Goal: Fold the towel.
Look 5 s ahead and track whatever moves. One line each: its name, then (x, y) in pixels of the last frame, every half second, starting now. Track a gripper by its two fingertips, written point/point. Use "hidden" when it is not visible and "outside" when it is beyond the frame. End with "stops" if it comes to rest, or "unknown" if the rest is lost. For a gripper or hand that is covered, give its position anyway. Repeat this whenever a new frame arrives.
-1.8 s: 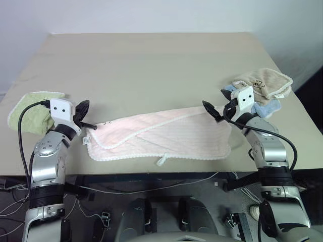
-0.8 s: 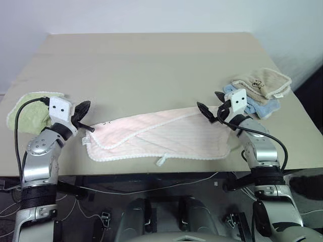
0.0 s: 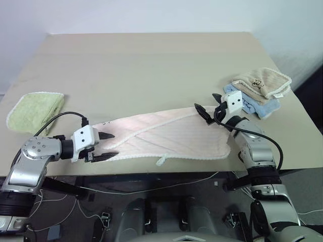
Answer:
pink towel: (161, 136) (161, 136) (161, 136) (161, 135) (160, 135) (161, 135) (152, 96) (147, 83) (149, 110) (147, 118) (146, 116)
left gripper: (115, 136)/(119, 153) (112, 132)/(114, 149) (109, 133)/(111, 142) (107, 132)/(109, 135) (107, 128)/(110, 131) (107, 130)/(109, 133) (78, 75)/(80, 77) (62, 70)/(65, 72) (70, 118)/(72, 120) (77, 119)/(79, 121) (70, 105)/(80, 109)
right gripper: (194, 103)/(212, 94) (195, 104)/(213, 95) (198, 105)/(216, 93) (205, 108)/(221, 92) (217, 115)/(224, 95) (217, 111)/(219, 103) (225, 73)/(226, 68) (229, 76)/(230, 74) (232, 114)/(234, 111) (220, 107)/(221, 104) (216, 97)/(222, 90)

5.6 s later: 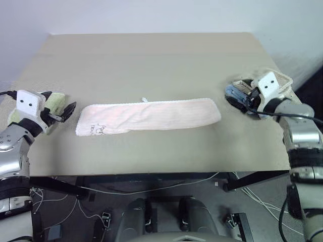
pink towel: (148, 116) (148, 116) (147, 116) (147, 116) (177, 112) (157, 114) (154, 115) (154, 115) (153, 115) (153, 115) (150, 114)
left gripper: (52, 92)/(76, 102) (91, 103)/(110, 117) (127, 114)/(139, 132) (128, 117)/(140, 134) (129, 116)/(141, 134) (129, 115)/(142, 132) (127, 122)/(141, 137) (122, 130)/(137, 133) (123, 131)/(125, 127) (113, 120)/(115, 114) (103, 121)/(104, 119)
right gripper: (225, 96)/(242, 81) (217, 112)/(222, 101) (209, 122)/(203, 107) (207, 113)/(206, 110) (235, 106)/(234, 103) (182, 115)/(184, 114) (172, 118)/(178, 110) (171, 115)/(174, 111) (172, 111)/(174, 109) (176, 104)/(178, 102) (180, 103)/(181, 101)

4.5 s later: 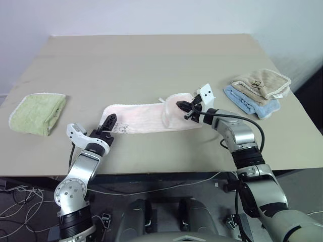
pink towel: (153, 115) (150, 114) (148, 108) (151, 110) (153, 113) (154, 113) (154, 113) (154, 114) (156, 114) (151, 113) (98, 106)
left gripper: (113, 120)/(115, 114) (103, 121)/(104, 119) (132, 98)/(133, 96) (164, 106)/(167, 106) (154, 101)/(164, 104) (141, 107)/(145, 108) (139, 110)/(141, 110) (134, 111)/(137, 107) (137, 114)/(140, 109) (138, 117)/(140, 115) (90, 112)/(92, 110)
right gripper: (176, 104)/(178, 102) (180, 103)/(181, 101) (187, 101)/(189, 99) (193, 101)/(195, 99) (193, 99)/(195, 97) (167, 105)/(169, 103) (160, 114)/(162, 113) (171, 106)/(173, 104) (178, 101)/(179, 99) (180, 99)/(181, 97) (187, 89)/(189, 87)

